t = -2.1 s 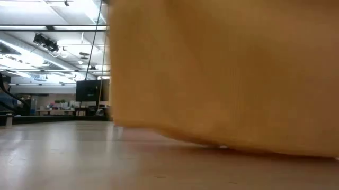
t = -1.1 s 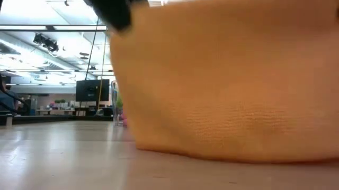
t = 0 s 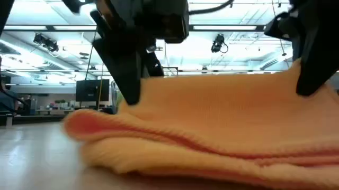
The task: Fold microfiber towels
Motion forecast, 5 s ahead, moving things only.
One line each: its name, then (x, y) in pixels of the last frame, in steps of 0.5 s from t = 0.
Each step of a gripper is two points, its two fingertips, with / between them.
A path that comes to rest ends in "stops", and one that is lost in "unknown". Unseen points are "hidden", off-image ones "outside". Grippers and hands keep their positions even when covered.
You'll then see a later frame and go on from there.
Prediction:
light orange microfiber towel: (225, 132) (236, 122) (232, 117) (236, 117) (240, 117) (248, 113) (267, 96) (286, 79) (306, 69) (314, 90) (272, 120)
robot's left gripper: (130, 104)/(130, 103) (153, 112)/(153, 112) (159, 111)/(158, 112) (161, 108)/(160, 108) (170, 112)/(169, 112) (175, 109)/(174, 109) (196, 94)/(196, 94) (197, 58)/(196, 57) outside (238, 56)/(238, 54) (213, 109)/(213, 109)
robot's right gripper: (310, 91)/(309, 91) (285, 105)/(283, 104) (273, 96)/(272, 95) (293, 91)/(291, 89) (275, 108)/(273, 107) (272, 98)/(271, 96) (281, 93)/(279, 92) (285, 86)/(284, 85) outside outside (297, 109)/(296, 109)

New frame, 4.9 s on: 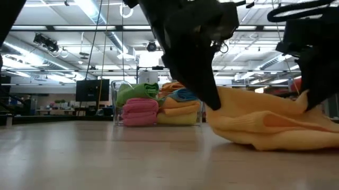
light orange microfiber towel: (275, 121) (260, 117) (273, 117) (297, 121) (320, 118) (277, 120) (261, 122) (275, 118) (286, 118) (290, 117) (291, 119)
robot's left gripper: (216, 108)/(216, 108) (204, 105)/(205, 106) (217, 103)/(217, 104) (245, 111)/(245, 112) (284, 99)/(288, 101) (315, 66)/(323, 65) (271, 125)/(274, 127) (241, 139)/(242, 140) stops
robot's right gripper: (306, 109)/(305, 108) (285, 107)/(284, 107) (309, 108)/(307, 107) outside outside (317, 128)/(315, 127) (291, 124)/(291, 124) (314, 112)/(312, 111) outside outside outside

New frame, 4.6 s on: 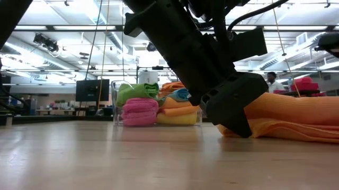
light orange microfiber towel: (291, 117) (291, 119) (291, 121) (291, 123) (291, 125) (291, 128) (291, 128) stops
robot's left gripper: (241, 140)/(242, 141) (241, 140)/(242, 141) (262, 101)/(263, 101) (264, 106)/(267, 107) (259, 131)/(260, 131) (261, 133)/(262, 134) (261, 134)/(262, 135) (281, 104)/(287, 107) (234, 134)/(236, 137) (206, 121)/(206, 123) (255, 113)/(258, 114)
robot's right gripper: outside outside outside outside outside outside outside/(337, 134) outside outside/(332, 141) outside/(338, 143) outside/(337, 143)

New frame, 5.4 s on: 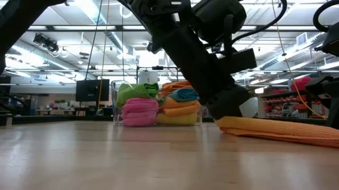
light orange microfiber towel: (290, 131) (289, 130) (289, 130) (289, 130) (289, 130) (290, 129) (290, 128) (291, 128) (294, 129) (296, 126) (298, 124)
robot's left gripper: (238, 127)/(239, 128) (231, 101)/(232, 102) (228, 101)/(228, 102) (224, 101)/(225, 102) (222, 102)/(222, 103) (221, 103)/(221, 104) (221, 103)/(221, 104) (225, 101)/(226, 102) (270, 96)/(273, 97) (304, 115)/(306, 115) (328, 138)/(330, 138)
robot's right gripper: outside/(338, 143) outside/(336, 142) outside outside outside outside outside outside outside outside outside

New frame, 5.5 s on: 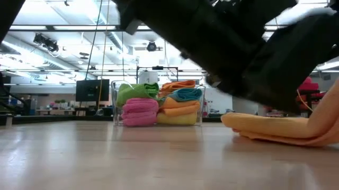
light orange microfiber towel: (299, 121) (297, 118) (294, 115) (290, 116) (288, 119) (286, 119) (286, 120) (284, 120) (280, 120) (275, 118) (272, 102)
robot's left gripper: (302, 111)/(303, 111) (296, 138)/(297, 138) (296, 140)/(298, 141) (298, 143)/(300, 144) (290, 129)/(292, 130) (281, 75)/(284, 75) (302, 76)/(328, 88) (271, 106)/(285, 145) (250, 120)/(257, 138) (253, 128)/(255, 133) (251, 105)/(254, 107)
robot's right gripper: outside outside (297, 87)/(293, 88) (268, 105)/(266, 105) (263, 119)/(255, 119) (264, 122)/(252, 121) (262, 120)/(247, 120) (261, 119)/(247, 120) (263, 117)/(248, 119) (270, 65)/(254, 71) (299, 70)/(265, 70)

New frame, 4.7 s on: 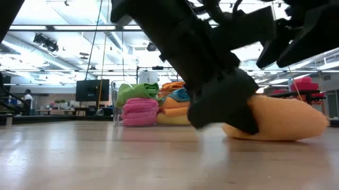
light orange microfiber towel: (273, 118) (271, 92) (268, 66) (265, 37) (262, 8) (260, 3) (258, 2) (257, 1) (235, 18) (200, 46) (146, 63)
robot's left gripper: (251, 125)/(255, 132) (250, 92)/(253, 93) (246, 65)/(250, 65) (248, 47)/(254, 45) outside outside outside outside (246, 0)/outside (203, 44)/(205, 44) (150, 62)/(150, 64)
robot's right gripper: (279, 65)/(259, 66) (296, 60)/(255, 62) (276, 73)/(248, 69) (260, 65)/(250, 64) (259, 12)/(255, 15) (255, 12)/(252, 15) (250, 1)/(248, 3) outside/(249, 3) (265, 3)/(253, 13) (278, 27)/(266, 37) (269, 21)/(259, 32)

